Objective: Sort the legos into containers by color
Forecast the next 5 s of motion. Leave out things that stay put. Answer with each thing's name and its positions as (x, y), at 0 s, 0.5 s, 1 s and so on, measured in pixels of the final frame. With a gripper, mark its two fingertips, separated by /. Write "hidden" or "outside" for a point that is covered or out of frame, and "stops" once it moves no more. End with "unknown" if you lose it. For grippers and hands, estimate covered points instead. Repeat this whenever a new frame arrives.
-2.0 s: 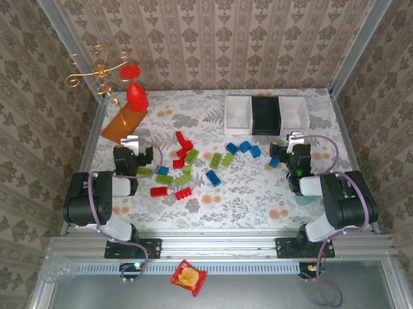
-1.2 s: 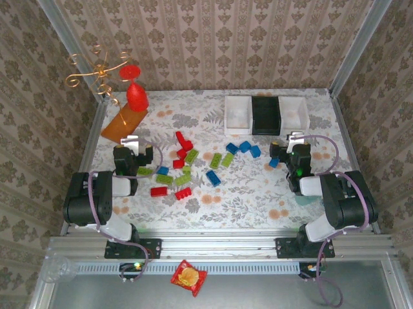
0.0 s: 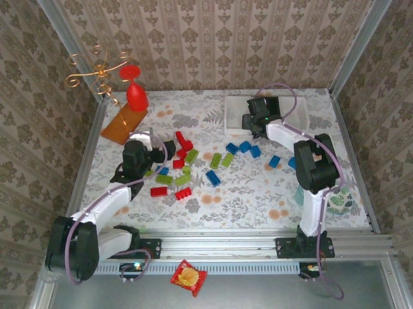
white and black three-bin tray: (267, 115) (258, 113) (249, 114) stops
robot's left gripper: (150, 142)/(171, 141) (152, 144)/(173, 144) (151, 150)/(173, 148) (131, 179)/(149, 168) (138, 181)/(153, 173) (139, 170)/(154, 162) (140, 165)/(156, 158) (142, 165)/(152, 162) (154, 152)/(160, 151) (207, 111)/(213, 112) (212, 106)/(226, 110)
robot's right gripper: (248, 121)/(260, 122) (241, 117)/(247, 117) (227, 122)/(245, 120) (233, 133)/(252, 132) (233, 139)/(251, 137) (233, 141)/(251, 139) (233, 141)/(252, 140) (233, 142)/(252, 140) (237, 143)/(256, 141) (252, 140)/(272, 141) (253, 142)/(274, 143)

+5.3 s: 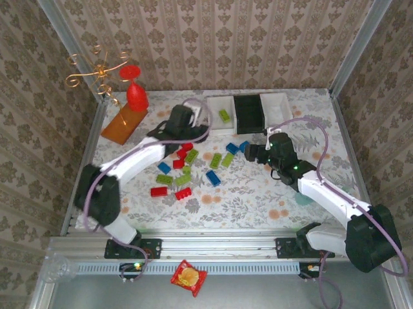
long green brick: (165, 180) (165, 180) hidden (165, 180) hidden hidden (224, 122) stops
robot's left gripper: (189, 124)/(205, 128) (152, 171)/(174, 172) (153, 180)/(172, 180) (156, 176)/(169, 176) (190, 133)/(203, 134) (212, 112)/(227, 116) (184, 142)/(201, 147) (178, 168)/(193, 170) (182, 171)/(192, 172) (185, 161)/(191, 162) (210, 115)/(217, 117)
robot's right gripper: (249, 147)/(269, 146) (242, 152)/(262, 150) (243, 153)/(263, 151) (237, 155)/(255, 151) (234, 155)/(253, 149) (241, 153)/(262, 149) (243, 153)/(263, 149) (242, 155)/(263, 151) (232, 159)/(250, 152) (227, 165)/(244, 158) (234, 160)/(254, 155)

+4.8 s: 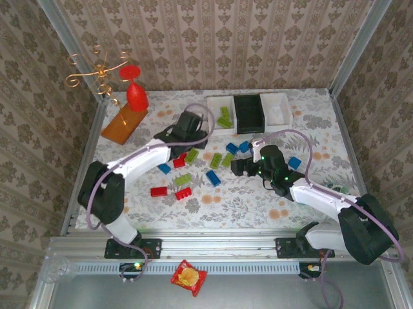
long green brick: (191, 156) (191, 156) (191, 156) hidden (191, 156) (190, 156) hidden hidden (217, 118) stops
robot's left gripper: (197, 136)/(203, 137) (215, 107)/(223, 109) (203, 117)/(218, 122) (188, 156)/(199, 160) (185, 152)/(196, 155) (189, 154)/(196, 156) (204, 121)/(210, 123) (214, 104)/(222, 106) (202, 119)/(216, 124) (205, 155)/(218, 160) (210, 158)/(220, 163)

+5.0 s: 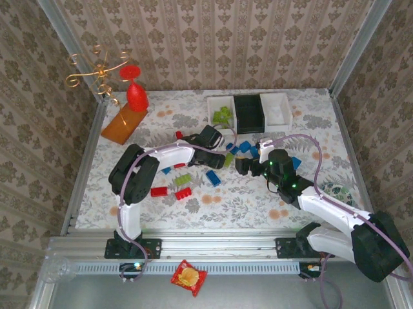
long green brick: (183, 180) (183, 180) (183, 180) (183, 180) (183, 180) (183, 180) (183, 180) (181, 180) hidden hidden (221, 115)
robot's left gripper: (210, 158)/(220, 163) (211, 159)/(218, 161) (209, 124)/(215, 125) (213, 110)/(224, 113) (188, 140)/(202, 145) (176, 172)/(191, 178) (177, 176)/(189, 181) (178, 174)/(185, 176) (209, 121)/(216, 123) (212, 112)/(225, 116) (176, 134)/(192, 137)
robot's right gripper: (238, 158)/(258, 152) (238, 158)/(258, 152) (238, 158)/(258, 152) (238, 158)/(258, 152) (236, 160)/(256, 154) (224, 168)/(241, 159) (224, 167)/(241, 158) (224, 167)/(241, 158) (228, 162)/(247, 153) (236, 158)/(256, 153) (222, 163)/(240, 161)

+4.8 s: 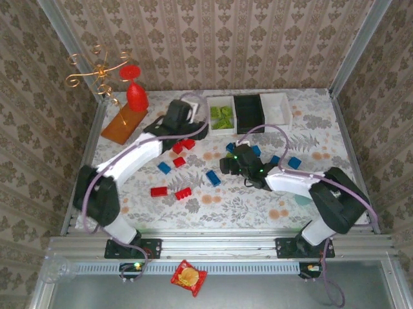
long green brick: (228, 160) hidden hidden hidden (215, 118) stops
robot's left gripper: (188, 123)/(204, 127) (173, 144)/(189, 147) (171, 149)/(187, 151) (165, 150)/(182, 151) (163, 150)/(181, 152) (163, 152)/(180, 153) (154, 158)/(172, 156) (159, 172)/(173, 170) (159, 171)/(170, 169) (159, 168)/(171, 167) (160, 164)/(170, 163)
robot's right gripper: (225, 161)/(244, 159) (220, 161)/(236, 159) (221, 161)/(227, 160) (222, 137)/(228, 136) (217, 109)/(225, 110) (222, 132)/(238, 129) (206, 168)/(221, 159) (210, 171)/(225, 162) (208, 171)/(223, 162) (204, 174)/(217, 163) (203, 173)/(217, 163)

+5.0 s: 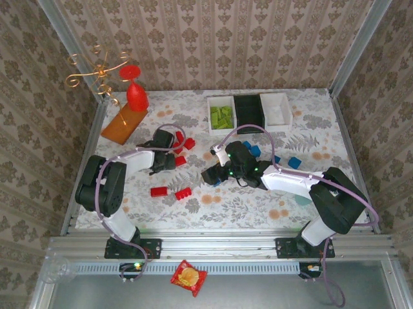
long blue brick: (213, 178) (213, 178) (213, 178) (213, 178) (213, 178) hidden (212, 175) (241, 124) hidden hidden hidden
robot's left gripper: (160, 164)/(170, 163) (181, 139)/(188, 140) (229, 112)/(236, 114) (243, 103)/(254, 107) (203, 116)/(218, 121) (163, 147)/(180, 148) (163, 157)/(180, 157) (179, 154)/(194, 156) (187, 154)/(203, 157) (185, 153)/(202, 156) (181, 152)/(198, 154)
robot's right gripper: (203, 173)/(217, 163) (229, 159)/(247, 153) (255, 154)/(275, 154) (257, 152)/(278, 153) (232, 165)/(251, 161) (204, 177)/(220, 169) (210, 177)/(216, 173) (237, 126)/(244, 126) (242, 99)/(249, 100) (234, 118)/(249, 118) (218, 146)/(232, 140)

